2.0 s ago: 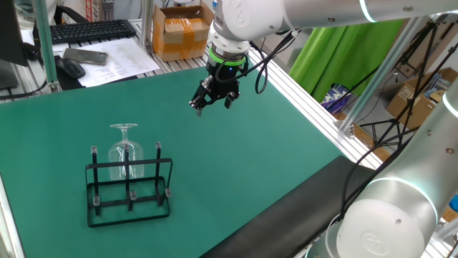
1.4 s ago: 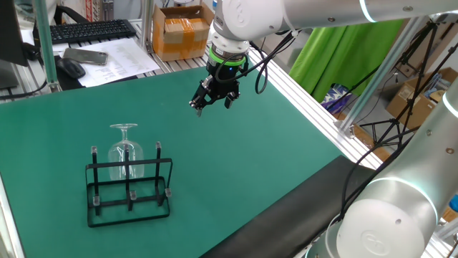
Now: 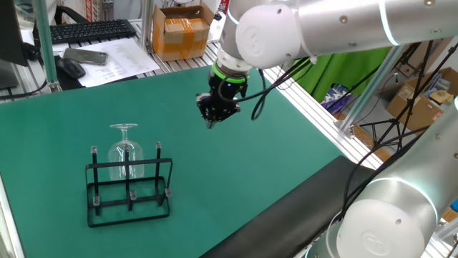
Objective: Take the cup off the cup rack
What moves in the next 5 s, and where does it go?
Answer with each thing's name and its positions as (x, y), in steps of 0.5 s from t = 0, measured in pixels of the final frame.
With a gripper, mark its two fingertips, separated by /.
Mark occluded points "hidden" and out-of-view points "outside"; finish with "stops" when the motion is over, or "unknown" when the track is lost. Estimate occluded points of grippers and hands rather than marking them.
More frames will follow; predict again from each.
gripper: (206, 127)/(207, 127) (193, 125)/(193, 125) (188, 126)/(188, 126) (186, 138)/(186, 138) stops

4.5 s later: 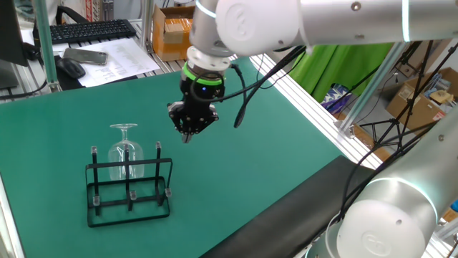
gripper: (184, 141)/(184, 141) (184, 140)/(184, 140) (180, 139)/(181, 140) (165, 140)/(174, 141) (150, 145)/(166, 147) (136, 146)/(153, 149) (132, 149)/(148, 152) stops

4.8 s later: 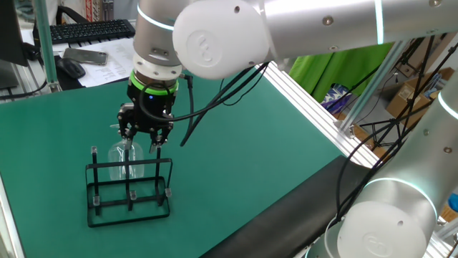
gripper: (131, 147)/(147, 150) (130, 148)/(147, 150) (130, 148)/(147, 150) (129, 148)/(146, 149) (114, 137)/(131, 139) (115, 133)/(131, 134) (115, 129)/(131, 130) (116, 129)/(131, 130) (115, 127)/(131, 128) (115, 127)/(131, 128) (116, 130)/(131, 132)

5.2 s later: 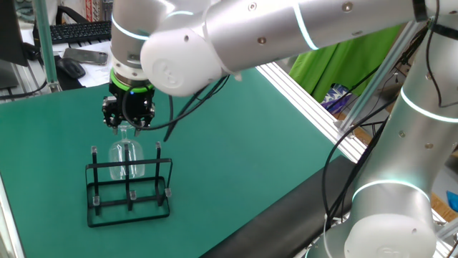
clear wine glass: (127, 155) (127, 156) (127, 156) (127, 156) (121, 154) (121, 154) (122, 151) (124, 144) (126, 132) (127, 118) (139, 113)
gripper: (116, 133)/(132, 134) (114, 134)/(129, 136) (112, 135)/(128, 137) (112, 136)/(127, 138) (117, 136)/(125, 137) (119, 136)/(122, 136) (121, 133)/(124, 133) (123, 128)/(126, 129) (123, 115)/(127, 115) (125, 102)/(128, 102) (134, 98)/(138, 98)

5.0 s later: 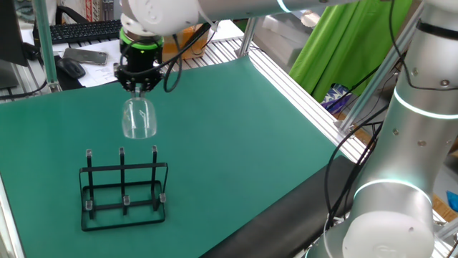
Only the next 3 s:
clear wine glass: (139, 113) (148, 112) (146, 116) (143, 121) (141, 125) (138, 130) (132, 132)
gripper: (134, 98)/(138, 98) (141, 96)/(144, 96) (140, 101)/(143, 101) (139, 106)/(142, 106) (136, 111)/(139, 111) (134, 116)/(138, 116) (130, 115)/(142, 115)

